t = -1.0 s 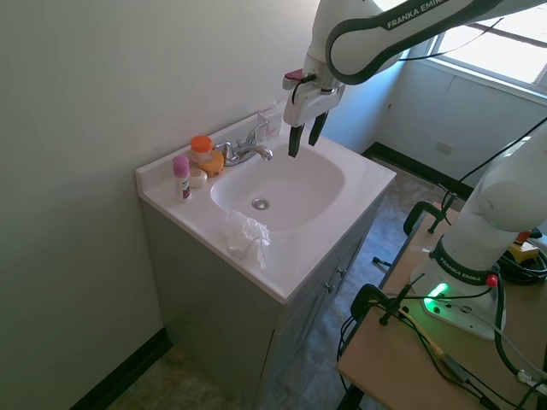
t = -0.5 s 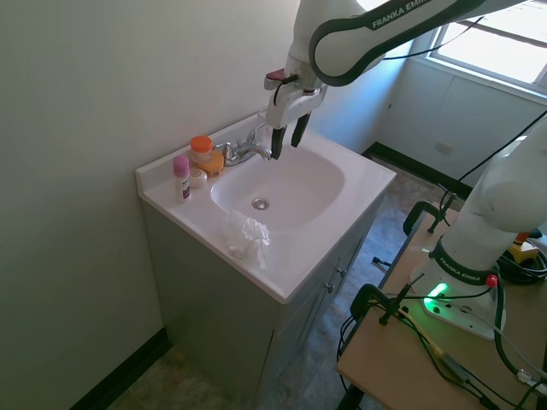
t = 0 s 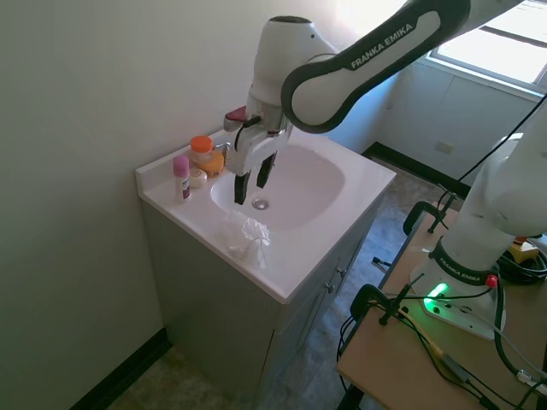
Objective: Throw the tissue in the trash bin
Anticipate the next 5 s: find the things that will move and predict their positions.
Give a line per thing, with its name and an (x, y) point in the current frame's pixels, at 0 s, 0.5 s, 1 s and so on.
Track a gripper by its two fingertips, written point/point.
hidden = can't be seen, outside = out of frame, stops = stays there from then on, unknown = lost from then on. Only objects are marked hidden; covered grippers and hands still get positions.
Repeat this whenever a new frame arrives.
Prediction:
crumpled white tissue: (248, 237) (250, 237) (253, 237) (257, 236) (263, 234) (279, 193) (299, 139) (318, 89) (324, 102) (330, 115) (335, 125)
robot gripper: (239, 204)/(260, 188) (244, 222)/(264, 205) (249, 240)/(268, 221) (253, 245)/(269, 229) (258, 240)/(267, 230) (277, 196)/(283, 190) (300, 137)/(306, 137) (322, 84)/(328, 87) (326, 97)/(333, 100) (331, 110)/(338, 113) (334, 120)/(342, 123)

